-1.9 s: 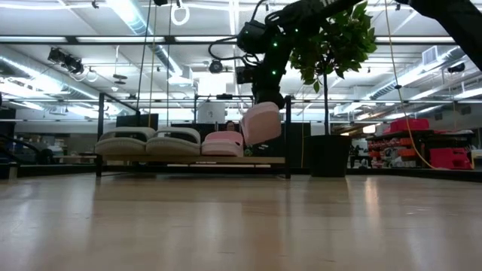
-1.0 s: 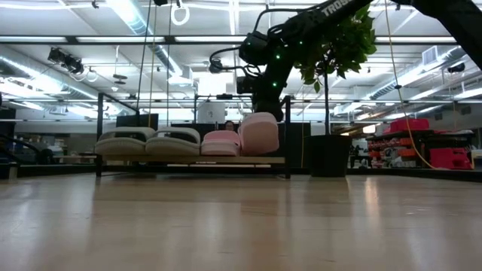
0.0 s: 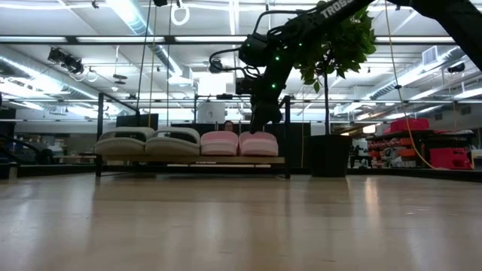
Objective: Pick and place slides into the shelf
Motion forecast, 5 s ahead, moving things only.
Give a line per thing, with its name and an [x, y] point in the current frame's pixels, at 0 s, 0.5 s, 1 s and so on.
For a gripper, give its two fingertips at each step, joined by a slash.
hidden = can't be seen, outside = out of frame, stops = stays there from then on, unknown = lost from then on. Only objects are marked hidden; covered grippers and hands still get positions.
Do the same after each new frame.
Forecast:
robot's left gripper: outside outside outside [203, 17]/outside [170, 49]/[175, 37] [145, 56]/[145, 41] [142, 59]/[142, 43] [144, 74]/[140, 59] [132, 31]/[125, 16] [122, 32]/[121, 30] [118, 64]/[118, 64]
robot's right gripper: [250, 133]/[250, 128] [250, 107]/[250, 104] [264, 66]/[264, 66] [320, 57]/[320, 57] [344, 47]/[344, 47] [333, 51]/[333, 51] stops

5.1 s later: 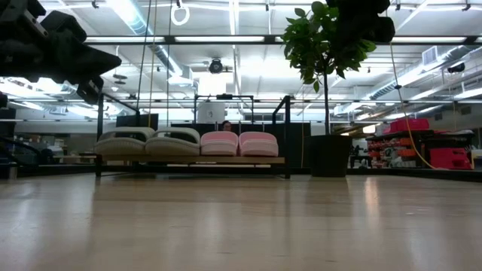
robot's left gripper: [118, 65]/[118, 64] [118, 64]/[117, 63] [119, 57]/[117, 53] stops
robot's right gripper: [332, 53]/[332, 53] [349, 60]/[349, 60] [377, 83]/[377, 83] [389, 74]/[389, 74] [399, 45]/[399, 45] [399, 38]/[399, 38] [394, 57]/[394, 57] [389, 55]/[389, 55] [389, 56]/[388, 57] stops

